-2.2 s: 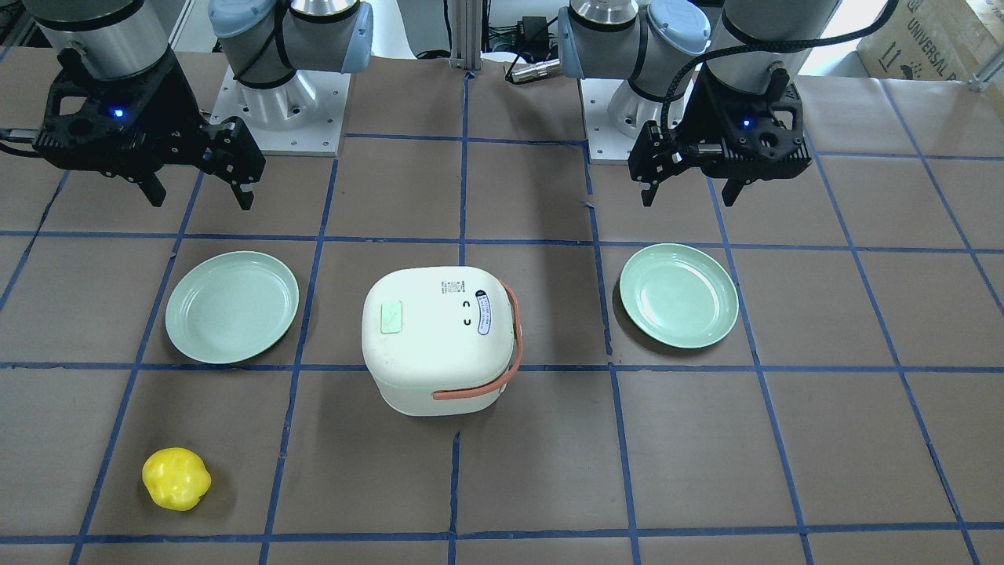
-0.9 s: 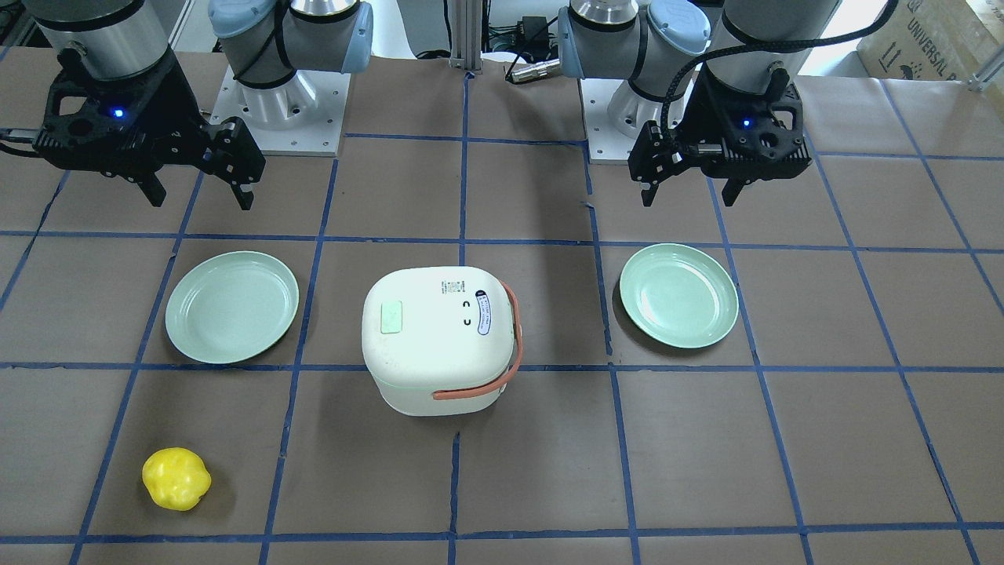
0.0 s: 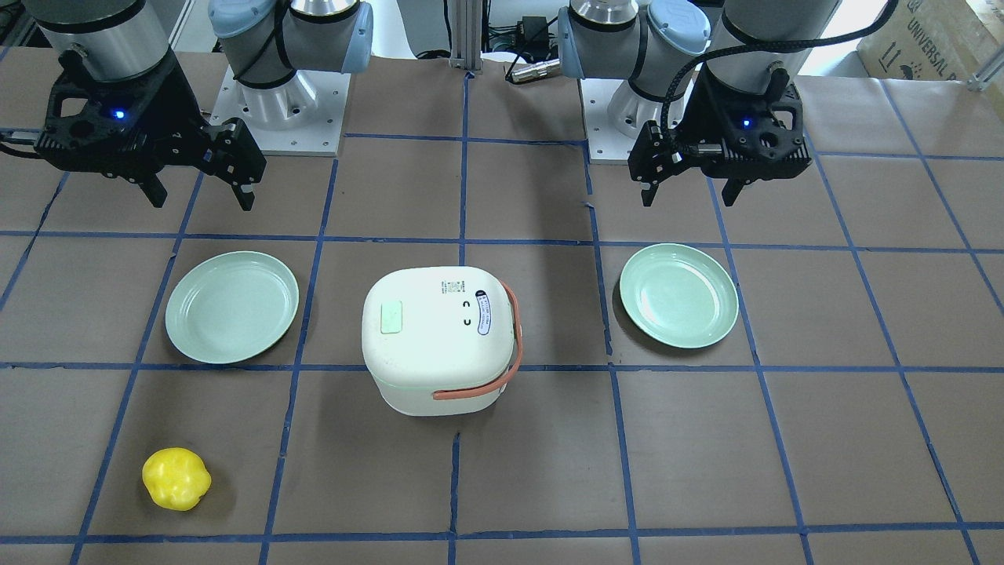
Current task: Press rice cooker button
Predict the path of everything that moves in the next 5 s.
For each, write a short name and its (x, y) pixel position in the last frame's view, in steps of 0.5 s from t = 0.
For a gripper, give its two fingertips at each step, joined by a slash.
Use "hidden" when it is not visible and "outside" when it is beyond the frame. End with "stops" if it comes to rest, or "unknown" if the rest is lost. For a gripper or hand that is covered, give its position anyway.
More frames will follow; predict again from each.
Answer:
robot's right gripper: (246, 206)/(165, 202) (246, 206)/(165, 202) (246, 205)/(164, 201) (246, 205)/(164, 201) (245, 206)/(164, 202) (245, 206)/(163, 202) (244, 206)/(163, 202) (244, 204)/(161, 199) (230, 203)/(145, 196) (236, 226)/(155, 218) (229, 228)/(213, 227)

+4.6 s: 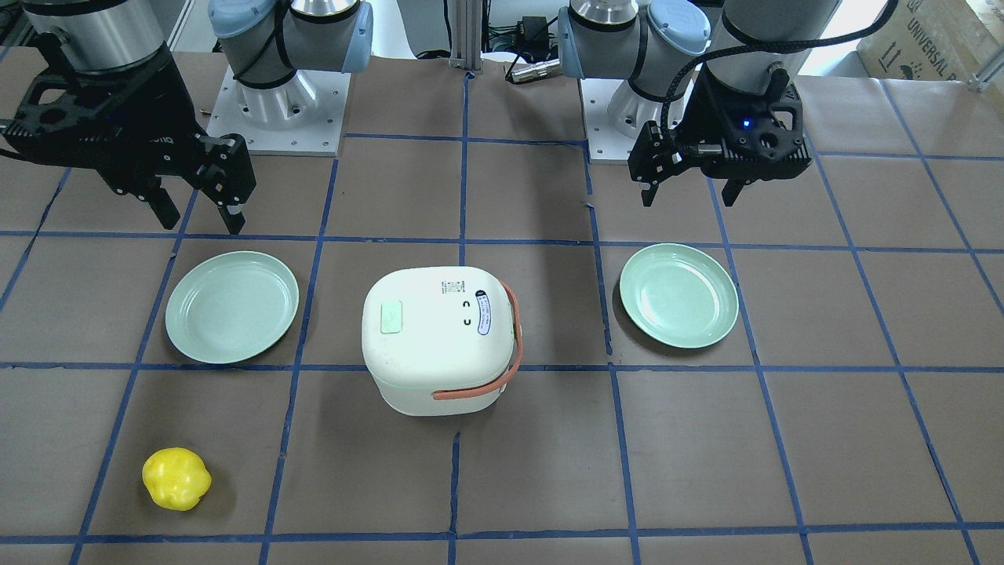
robot's right gripper: (240, 227)/(168, 221) (231, 230)/(223, 230) (309, 266)/(309, 266) (380, 321)/(380, 321) (386, 327)/(386, 327) (386, 318)/(386, 318) (388, 319)/(388, 319) (389, 322)/(389, 322) (390, 324)/(389, 324) (388, 321)/(388, 321) (380, 302)/(379, 302)

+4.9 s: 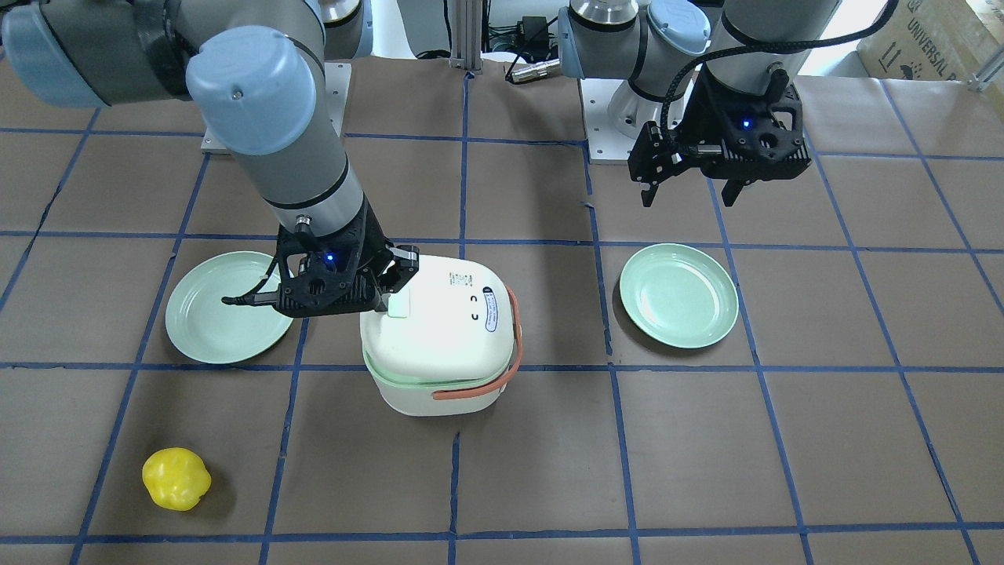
robot's right gripper: (383, 306)/(382, 306) (356, 288)/(336, 290) (258, 258)/(171, 258) (238, 241)/(152, 239) (257, 247)/(177, 245) (237, 256)/(155, 251) (232, 259)/(147, 254) (229, 260)/(140, 258) (220, 258)/(128, 257) (215, 254)/(121, 252) (203, 253)/(107, 249)

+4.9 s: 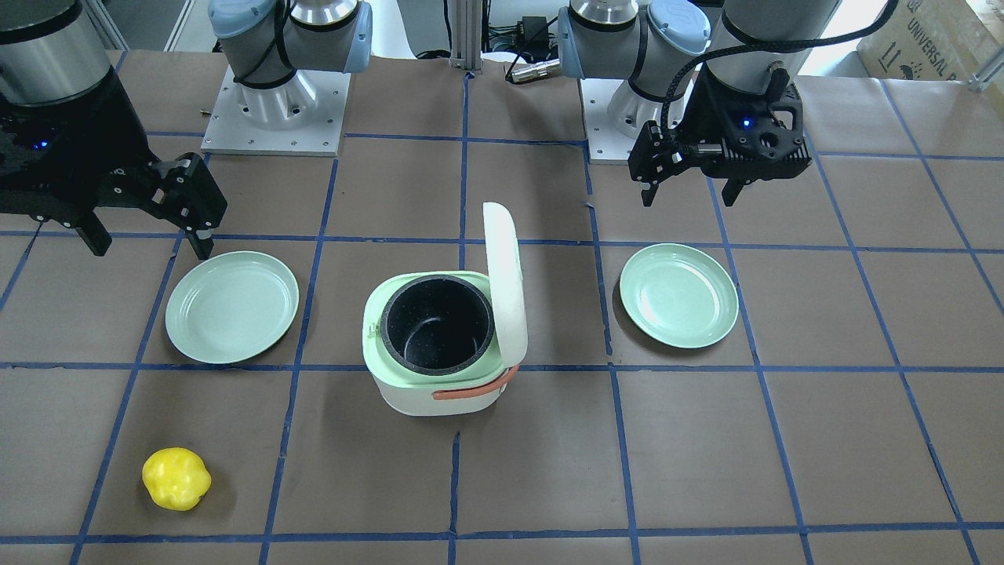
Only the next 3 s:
robot's right gripper: (203, 254)/(108, 249) (207, 245)/(113, 241) (209, 236)/(119, 233) (219, 220)/(131, 219) (227, 216)/(141, 214) stops

